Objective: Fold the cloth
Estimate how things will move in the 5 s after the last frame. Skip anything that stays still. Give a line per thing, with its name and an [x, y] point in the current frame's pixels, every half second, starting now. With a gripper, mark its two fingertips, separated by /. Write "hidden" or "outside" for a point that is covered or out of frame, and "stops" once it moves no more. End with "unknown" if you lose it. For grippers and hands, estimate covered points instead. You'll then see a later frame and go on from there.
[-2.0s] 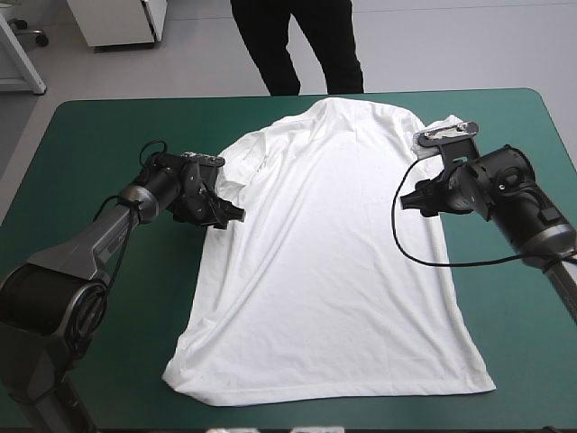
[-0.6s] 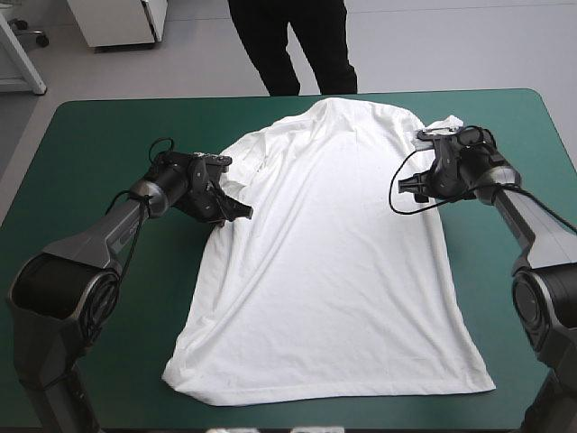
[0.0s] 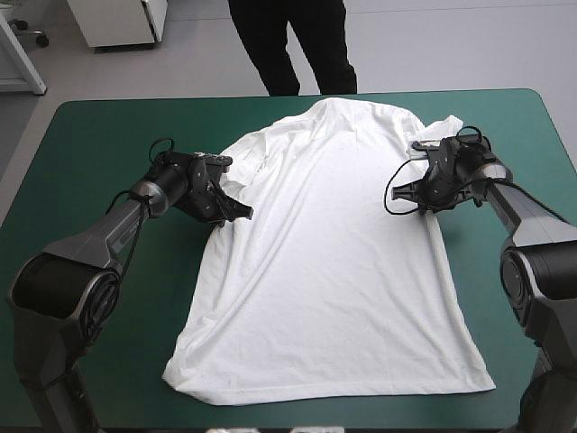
white T-shirt: [330, 262] [328, 241] [318, 211] [310, 186] [311, 152] [309, 103] [323, 162] [320, 201] [322, 213] [323, 224] [324, 235]
left gripper: [216, 225]/[222, 226] [196, 176]/[201, 177] [162, 126]/[168, 128] [145, 77]/[151, 80] [172, 30]/[177, 34] [180, 41]/[186, 44] [193, 162]/[198, 163] [185, 253]/[191, 255] [180, 263]/[192, 263] [176, 271]/[194, 269] [172, 278]/[196, 275]
right gripper: [422, 213]/[434, 213] [438, 166]/[445, 166] [454, 122]/[460, 122] [457, 88]/[463, 86] [437, 52]/[443, 50] [428, 57]/[434, 57] [432, 166]/[437, 166] [442, 236]/[448, 236] [454, 246]/[465, 244] [465, 253]/[483, 251] [476, 261]/[501, 258]

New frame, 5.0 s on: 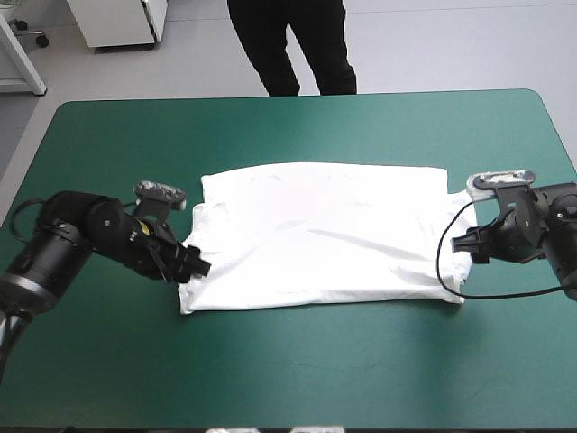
left gripper: [171, 279]/[196, 275] [180, 170]/[195, 168] [179, 175]/[194, 175] [179, 178]/[194, 179] [177, 181]/[192, 183] [173, 188]/[189, 190] [164, 216]/[182, 213] [155, 243]/[175, 236] [161, 279]/[180, 272] [175, 306]/[196, 301] [184, 305]/[193, 304]
right gripper: [477, 262]/[502, 258] [479, 222]/[503, 221] [461, 232]/[487, 231] [462, 236]/[470, 235] [432, 226]/[438, 226] [409, 216]/[415, 216] [432, 205]/[445, 204] [455, 195]/[475, 192] [471, 189]/[495, 186] [473, 190]/[496, 187] [469, 217]/[494, 214]

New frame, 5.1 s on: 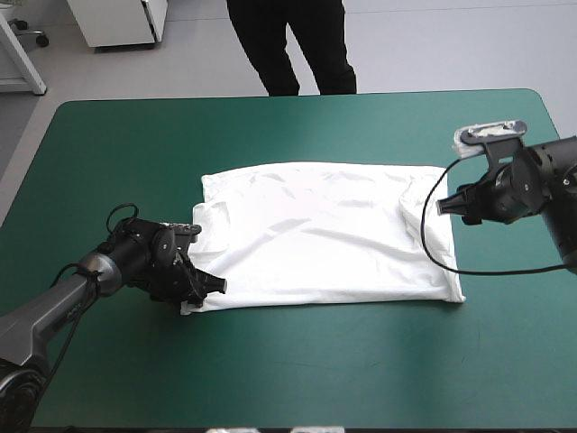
white T-shirt: [321, 235] [321, 235] [321, 235] [321, 233] [323, 225] [320, 225] [314, 210] [320, 206] stops
left gripper: [186, 304]/[192, 304] [189, 303]/[195, 303] [192, 303]/[197, 303] [195, 294]/[200, 294] [200, 259]/[205, 259] [191, 237]/[197, 237] [183, 207]/[188, 207] [199, 190]/[204, 190] [202, 189]/[210, 188] [199, 182]/[212, 180] [196, 175]/[215, 172]
right gripper: [469, 223]/[493, 220] [458, 250]/[476, 248] [448, 277]/[459, 275] [440, 291]/[446, 290] [442, 259]/[447, 259] [447, 232]/[453, 232] [441, 194]/[446, 194] [429, 176]/[435, 176] [433, 174]/[439, 172] [470, 160]/[479, 146] [507, 145]/[518, 120]

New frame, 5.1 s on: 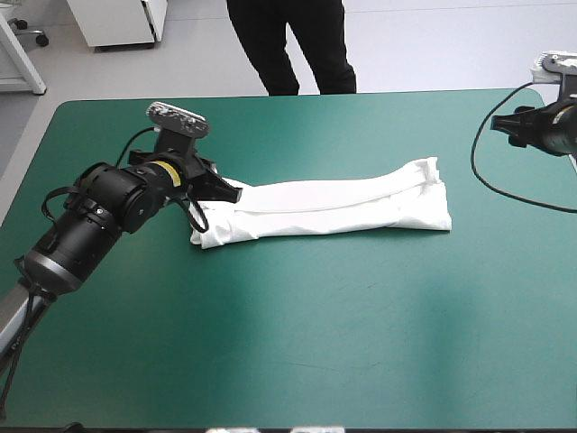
white T-shirt: [320, 206] [320, 206] [320, 206] [320, 206] [320, 206] [320, 206] [316, 205] [312, 197] [310, 192] [307, 187] [285, 195]
left gripper: [196, 173]/[215, 170] [239, 188]/[253, 186] [282, 202]/[290, 202] [294, 215]/[299, 216] [294, 215]/[299, 216] [294, 215]/[299, 216] [294, 215]/[299, 216] [293, 214]/[299, 215] [279, 196]/[285, 197] [264, 177]/[269, 178] [230, 149]/[235, 150]
right gripper: [514, 143]/[526, 115] [495, 172]/[505, 146] [476, 201]/[484, 177] [454, 194]/[460, 174] [431, 210]/[443, 188] [418, 199]/[432, 180] [416, 202]/[424, 191] [415, 166]/[422, 157] [409, 152]/[416, 144] [400, 139]/[406, 133] [331, 157]/[337, 149]

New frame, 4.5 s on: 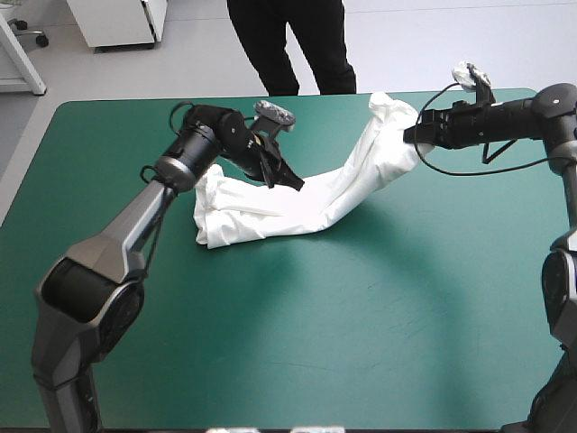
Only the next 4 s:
white T-shirt: [308, 187] [286, 195] [264, 203] [259, 208] [258, 211] [257, 214] [278, 212] [422, 215] [490, 247]
left gripper: [266, 179]/[271, 180] [231, 151]/[237, 152] [197, 123]/[202, 125] [183, 115]/[189, 117] [175, 112]/[180, 114] [167, 109]/[173, 111] [163, 108]/[168, 110] [157, 107]/[162, 109] [157, 107]/[162, 109]
right gripper: [404, 138]/[410, 132] [335, 156]/[341, 149] [266, 173]/[272, 165] [269, 184]/[275, 172] [290, 194]/[296, 177] [308, 203]/[314, 184] [332, 209]/[336, 204] [481, 228]/[486, 227] [556, 275]/[562, 273]

